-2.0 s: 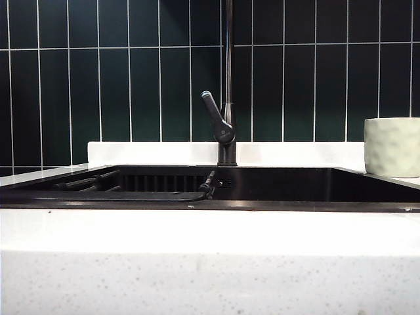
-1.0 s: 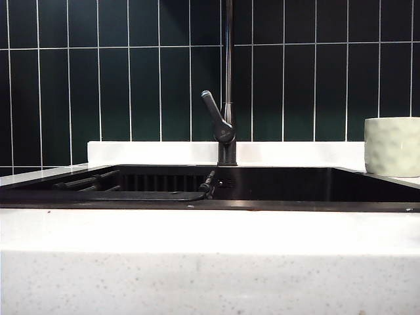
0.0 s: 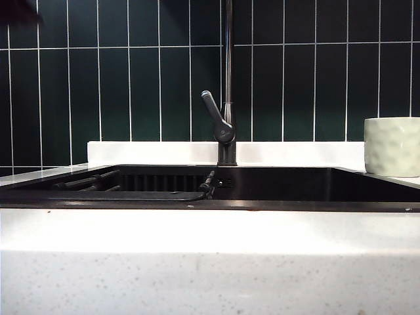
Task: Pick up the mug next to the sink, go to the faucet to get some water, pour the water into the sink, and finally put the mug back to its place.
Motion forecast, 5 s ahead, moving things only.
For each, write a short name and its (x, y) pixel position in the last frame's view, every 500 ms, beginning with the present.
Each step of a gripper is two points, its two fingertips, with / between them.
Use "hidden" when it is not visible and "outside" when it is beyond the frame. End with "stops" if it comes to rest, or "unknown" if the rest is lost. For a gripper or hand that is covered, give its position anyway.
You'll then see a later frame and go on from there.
pale green dimpled mug: (396, 147) (396, 147) (396, 147) (396, 147) (392, 146) (392, 146) (388, 146) stops
robot's left gripper: (35, 19)/(39, 17) (92, 74)/(100, 72) (111, 78)/(126, 74) (116, 80)/(132, 76) (123, 86)/(138, 81) stops
robot's right gripper: outside outside outside outside (414, 133)/outside (411, 129)/outside (406, 131)/outside (396, 122)/outside (400, 115)/outside (400, 116)/outside outside

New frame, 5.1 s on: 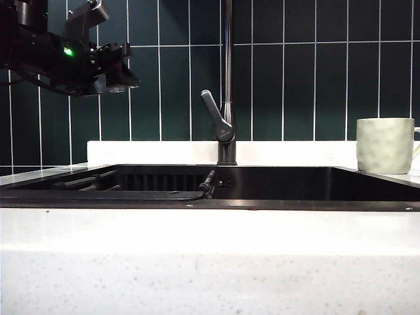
robot's left gripper: (123, 87)/(138, 83) (123, 87)/(138, 83) (123, 89)/(138, 85) (123, 90)/(138, 86) (123, 91)/(138, 87) (123, 93)/(138, 88) (123, 100)/(137, 96) stops
robot's right gripper: outside (419, 132)/outside (418, 133)/outside (416, 145)/outside (407, 141)/outside (403, 147)/outside (414, 145)/(416, 145) (412, 142)/(413, 142) (419, 130)/(419, 131) (417, 144)/outside (419, 126)/outside

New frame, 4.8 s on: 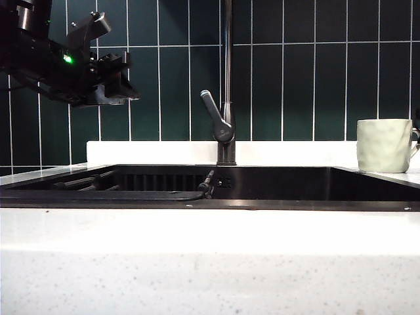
robot's left gripper: (123, 100)/(138, 96) (124, 100)/(138, 96) (125, 102)/(139, 98) (130, 88)/(131, 88) (98, 25)/(99, 24) (59, 29)/(71, 23) outside outside outside outside outside
robot's right gripper: (418, 141)/outside (412, 114)/outside (416, 123)/outside outside (402, 67)/(407, 69) (383, 34)/(404, 45) outside outside outside outside outside

